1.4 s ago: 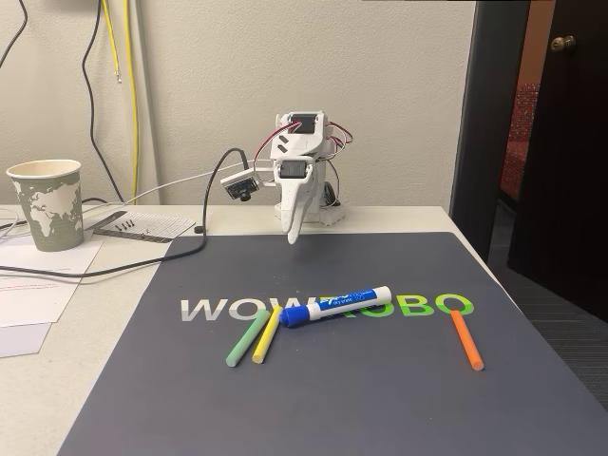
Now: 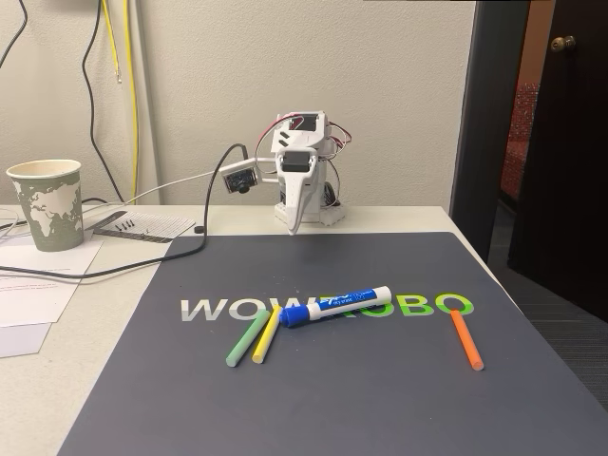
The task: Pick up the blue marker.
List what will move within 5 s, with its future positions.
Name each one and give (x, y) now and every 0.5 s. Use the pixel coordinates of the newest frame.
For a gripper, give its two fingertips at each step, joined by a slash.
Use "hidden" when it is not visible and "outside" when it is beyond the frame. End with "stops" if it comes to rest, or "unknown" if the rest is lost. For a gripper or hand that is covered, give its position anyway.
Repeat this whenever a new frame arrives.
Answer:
blue marker: (335, 307) (335, 307) (335, 307) (335, 307) (335, 307) (335, 307) (335, 307) (335, 307) (332, 304) (325, 298) (318, 292)
green chalk stick: (247, 338) (247, 338) (247, 338) (247, 338) (247, 338) (247, 338) (247, 338) (247, 338) (245, 338) (240, 337) (235, 337)
gripper: (290, 234)/(290, 234) (285, 217)/(285, 217) (291, 180)/(291, 176) (313, 233)/(314, 233) (313, 271)/(313, 271) (312, 284)/(334, 291) (317, 293)/(350, 304) (317, 299)/(351, 311) (316, 300)/(351, 312) (316, 298)/(343, 308) (316, 297)/(324, 300)

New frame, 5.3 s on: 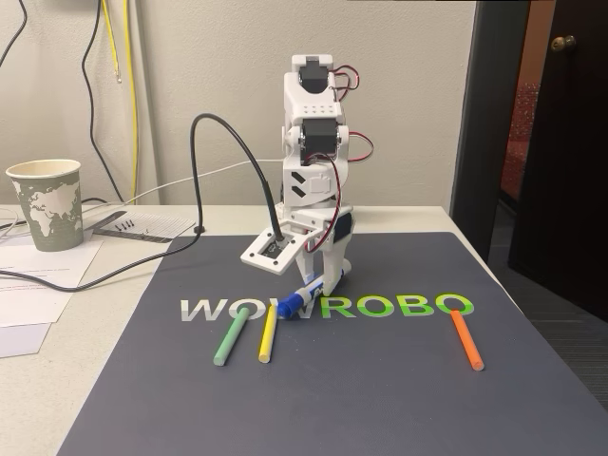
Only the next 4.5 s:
blue marker: (313, 289) (292, 225) (271, 161) (259, 120) (259, 113) (259, 112) (260, 116) (260, 117) (263, 122) (266, 122)
green chalk stick: (232, 336) (221, 335) (211, 334) (204, 333) stops
gripper: (315, 294)/(323, 297) (314, 234)/(318, 233) (276, 162)/(274, 157) (257, 134)/(253, 128) (262, 128)/(258, 121) (262, 125)/(259, 119) (263, 130)/(260, 123) (263, 130)/(260, 123) (265, 135)/(263, 128) (269, 136)/(266, 129)

